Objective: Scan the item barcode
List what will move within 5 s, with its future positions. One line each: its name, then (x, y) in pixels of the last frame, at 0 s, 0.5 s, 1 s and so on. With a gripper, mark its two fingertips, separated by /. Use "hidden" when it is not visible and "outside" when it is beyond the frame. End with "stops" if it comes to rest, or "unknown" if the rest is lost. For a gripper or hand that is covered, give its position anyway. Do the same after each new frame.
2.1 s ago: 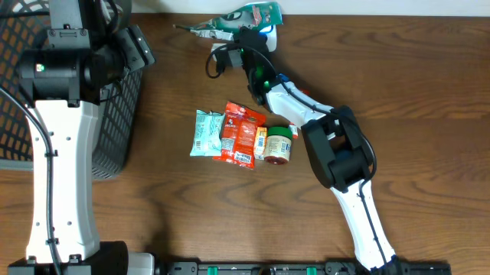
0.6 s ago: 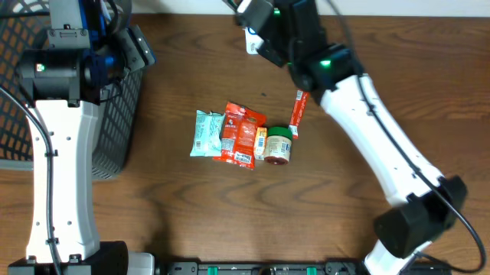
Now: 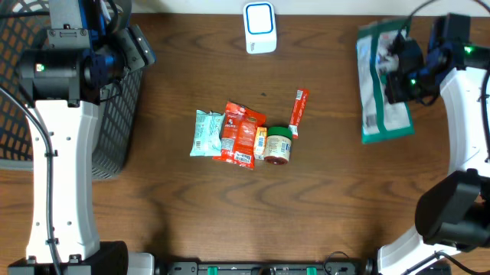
green and white pouch: (384, 81) (398, 107) (396, 109) (394, 112) stops
jar with green lid: (278, 145) (278, 145) (278, 145) (278, 145) (278, 145) (278, 145) (278, 146) (279, 144) (280, 139) (280, 133) (280, 127)
robot's right gripper: (388, 92)/(388, 92) (404, 118)/(411, 117) (393, 109)/(427, 113) (287, 112)/(319, 120) (268, 127)/(298, 138) (269, 129)/(292, 138) (271, 129)/(290, 137) (272, 128)/(291, 133) (274, 127)/(293, 129) (272, 138)/(292, 139) (280, 140)/(303, 139)

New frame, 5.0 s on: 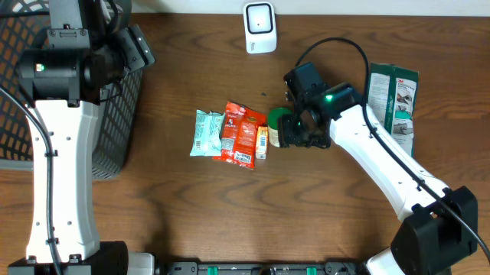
jar with green lid: (280, 127) (286, 135) (289, 138) stops
robot's right gripper: (280, 140)/(303, 139) (273, 127)/(311, 123) (278, 128)/(308, 102) (283, 146)/(293, 114) (283, 144)/(293, 125) (271, 138)/(297, 136) (267, 135)/(299, 127) (276, 134)/(297, 127) (271, 132)/(306, 125) (274, 140)/(301, 130) (276, 141)/(300, 132)

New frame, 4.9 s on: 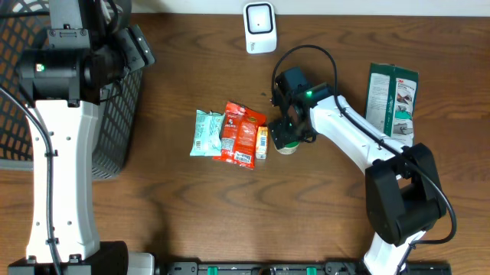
green and white pouch: (391, 114) (391, 114) (391, 114) (391, 114) (391, 114) (391, 114) (391, 114) (391, 114) (391, 114) (408, 114) (418, 115)
jar with green lid: (288, 139) (289, 139) (283, 109) hidden hidden (265, 12) (297, 37) (333, 65) (346, 99) (373, 109) (390, 115)
robot's right gripper: (276, 141)/(300, 132) (278, 144)/(299, 136) (272, 112)/(293, 105) (246, 31)/(269, 29) outside/(266, 1) (256, 5)/(274, 9) (254, 0)/(273, 3) (325, 54)/(351, 56) (335, 98)/(356, 101) (353, 110)/(373, 113) (381, 115)/(403, 120)

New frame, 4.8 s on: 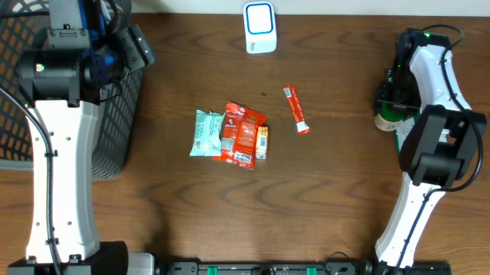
red stick sachet: (296, 109) (296, 109) (296, 109) (296, 109) (296, 109) (291, 107) (272, 91) (257, 75) (250, 64) (243, 54) (235, 50)
robot's left gripper: (109, 65)/(144, 47) (109, 65)/(144, 47) (108, 65)/(144, 47) (108, 65)/(144, 47) (108, 65)/(144, 47) (108, 65)/(144, 47) (108, 65)/(144, 47) (108, 65)/(144, 47) (108, 65)/(144, 47) (197, 66)/(221, 59) (236, 55)/(245, 53)
robot's right gripper: (379, 115)/(401, 119) (377, 115)/(402, 120) (376, 93)/(408, 100) (304, 90)/(314, 89) (296, 116)/(304, 113) (300, 127)/(300, 127) (279, 113)/(279, 113) (259, 85)/(259, 85) (255, 89)/(255, 89) (250, 79)/(250, 79) (241, 68)/(241, 68)

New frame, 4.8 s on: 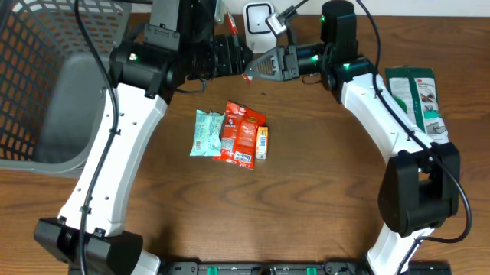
red stick sachet: (239, 47) (228, 53) (220, 57) hidden hidden hidden hidden hidden (243, 25) hidden (318, 67)
robot's left gripper: (229, 57)/(248, 54) (239, 51)/(241, 51) (210, 69)/(212, 69) (242, 79)/(244, 80) (246, 72)/(248, 74) (222, 40)/(223, 41) (234, 22)/(235, 23) (239, 29)/(239, 31) (237, 29)/(238, 30) (252, 37)/(254, 38) (317, 78)/(319, 78)
robot's right gripper: (243, 70)/(243, 70) (243, 66)/(242, 66) (273, 68)/(276, 72) (277, 81)/(281, 83) (283, 80)/(285, 81) (293, 96)/(309, 104) (302, 115)/(333, 121) (303, 115)/(335, 121) (303, 115)/(335, 121) (301, 115)/(331, 122) (398, 86)/(417, 105)

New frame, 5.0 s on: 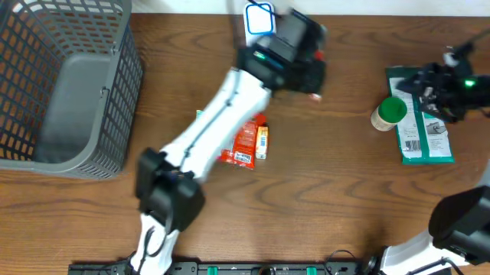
red stick sachet: (318, 67) (361, 121) (387, 153) (387, 153) (387, 153) (387, 153) (387, 153) (387, 153) (387, 153) (387, 153) hidden
small orange and white pack: (262, 143) (262, 143) (262, 143) (262, 143) (262, 143) (269, 143) (283, 143) hidden hidden hidden (281, 142)
robot's left gripper: (317, 78)/(319, 78) (385, 140)/(402, 142) (325, 103)/(357, 105) (162, 89)/(199, 83) (125, 91)/(161, 80) stops
robot's right gripper: (398, 86)/(417, 105) (413, 90)/(432, 112) (397, 91)/(419, 111) (284, 114)/(312, 117) (249, 141)/(270, 141) (267, 140)/(282, 140) (273, 136)/(294, 135) (268, 145)/(281, 142) (270, 141)/(278, 140) (277, 143)/(277, 143) (285, 112)/(298, 111)

